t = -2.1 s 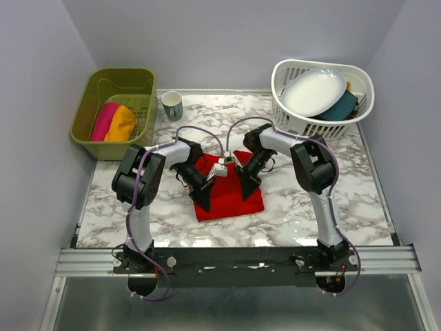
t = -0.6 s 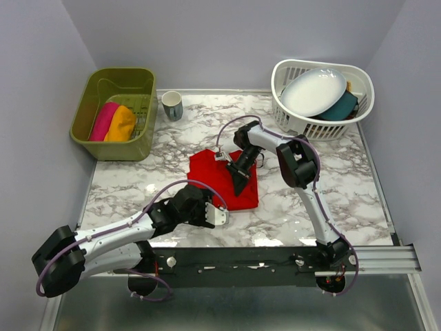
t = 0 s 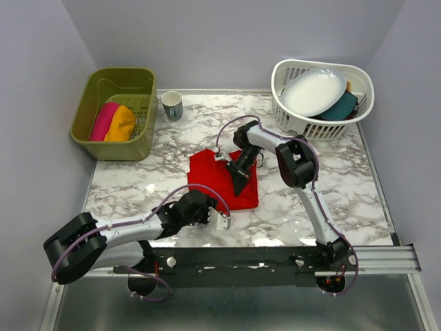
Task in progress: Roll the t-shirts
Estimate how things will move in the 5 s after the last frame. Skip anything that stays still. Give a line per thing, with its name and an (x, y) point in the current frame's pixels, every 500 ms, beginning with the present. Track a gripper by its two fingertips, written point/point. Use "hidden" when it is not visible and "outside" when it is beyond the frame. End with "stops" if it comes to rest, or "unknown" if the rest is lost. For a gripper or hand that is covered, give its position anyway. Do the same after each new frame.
red t-shirt: (223, 181) (226, 182) (227, 187) (227, 190) (226, 191) (230, 190) (233, 188) stops
robot's left gripper: (208, 196)/(207, 208) (209, 205)/(209, 208) (212, 210)/(210, 212) (212, 209)/(211, 211) (212, 208)/(211, 209) (216, 198)/(215, 199) (217, 190)/(217, 190) (201, 176)/(201, 181) (210, 186)/(208, 206) (220, 184)/(219, 205) (217, 191)/(215, 209)
robot's right gripper: (236, 196)/(236, 196) (240, 199)/(243, 195) (259, 203)/(261, 179) (246, 217)/(242, 193) (243, 210)/(242, 208) (248, 204)/(248, 204) (249, 202)/(249, 202) (247, 198)/(247, 198) stops

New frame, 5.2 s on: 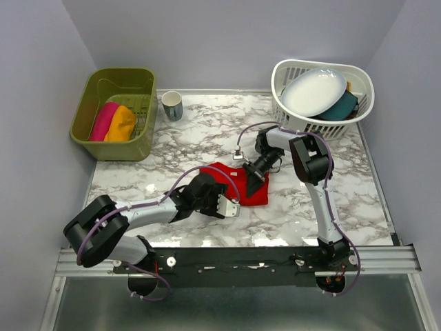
red t-shirt: (232, 185) (233, 189) (232, 195) (231, 202) (230, 203) (231, 201) (231, 198) (233, 193) (236, 188) (232, 182) (231, 181)
robot's left gripper: (219, 187)/(217, 204) (219, 195)/(219, 195) (216, 206)/(216, 206) (217, 210)/(217, 210) (218, 209)/(218, 209) (219, 208)/(219, 208) (217, 204)/(217, 204) (220, 188)/(220, 188) (212, 153)/(214, 157) (222, 183)/(218, 198) (229, 153)/(231, 173)
robot's right gripper: (247, 197)/(247, 197) (247, 196)/(248, 196) (272, 191)/(273, 169) (256, 214)/(252, 190) (253, 218)/(248, 194) (252, 221)/(249, 202) (250, 205)/(250, 201) (252, 198)/(250, 196) (256, 190)/(256, 189) (251, 181)/(251, 180) (251, 184)/(250, 183)

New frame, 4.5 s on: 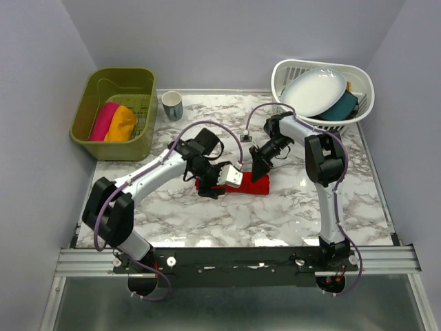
red t-shirt: (232, 182) (231, 181) (231, 181) (231, 182) (229, 188) (229, 191) (229, 190) (229, 190) (229, 192) (231, 191) (233, 190)
robot's left gripper: (222, 183)/(218, 198) (229, 153)/(231, 173) (214, 163)/(218, 175) (212, 181)/(213, 187) (212, 198)/(212, 198) stops
robot's right gripper: (251, 181)/(251, 180) (251, 184)/(250, 183) (251, 183)/(250, 182) (251, 184)/(250, 183) (252, 189)/(252, 188) (244, 183)/(244, 183) (258, 179)/(257, 172) (254, 209)/(247, 186) (239, 199)/(234, 176) (245, 207)/(238, 186) (241, 194)/(237, 184)

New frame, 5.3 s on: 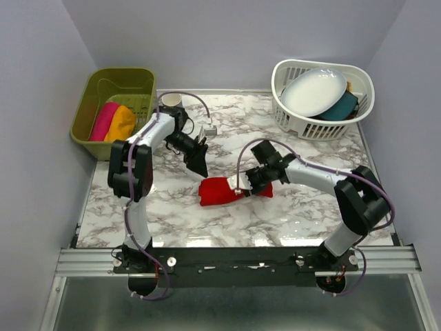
red t-shirt: (234, 190) (239, 190) (240, 198) (243, 198) (247, 199) (240, 197) stops
robot's left gripper: (207, 171)/(208, 177) (220, 181)/(220, 201) (230, 178)/(232, 197) (233, 181)/(238, 200) (237, 180)/(243, 199) (222, 153)/(236, 172) (205, 173)/(213, 197) (236, 186)/(237, 209) (242, 189)/(243, 211) stops
robot's right gripper: (247, 191)/(243, 182) (249, 196)/(247, 190) (252, 203)/(250, 197) (252, 202)/(250, 197) (258, 202)/(257, 198) (252, 203)/(250, 198) (251, 203)/(250, 198) (250, 201)/(249, 196) (250, 202)/(249, 197) stops

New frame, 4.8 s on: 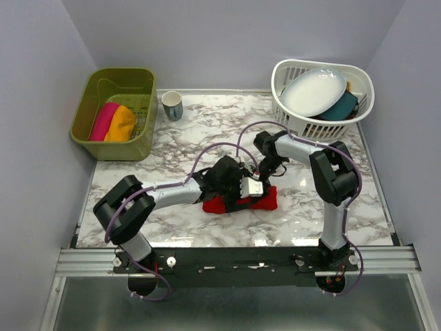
red t-shirt: (240, 199) (244, 200) (249, 201) (252, 201) (231, 170) (170, 99) (136, 108) (135, 113) (137, 119) (137, 123) (136, 123)
robot's left gripper: (242, 187)/(244, 208) (243, 188)/(245, 206) (247, 198)/(247, 206) (252, 201)/(252, 203) (234, 165)/(235, 168) (134, 75)/(137, 76) (126, 108)/(129, 107) (132, 126)/(135, 126) (135, 132)/(138, 132) (131, 134)/(142, 134) (111, 84)/(135, 87)
robot's right gripper: (251, 203)/(249, 198) (254, 205)/(252, 199) (254, 199)/(254, 186) (266, 164)/(269, 148) (283, 152)/(296, 136) (288, 157)/(304, 144) (285, 159)/(300, 147) (288, 161)/(303, 148) (289, 161)/(304, 147) (291, 162)/(306, 147) (287, 153)/(303, 140)

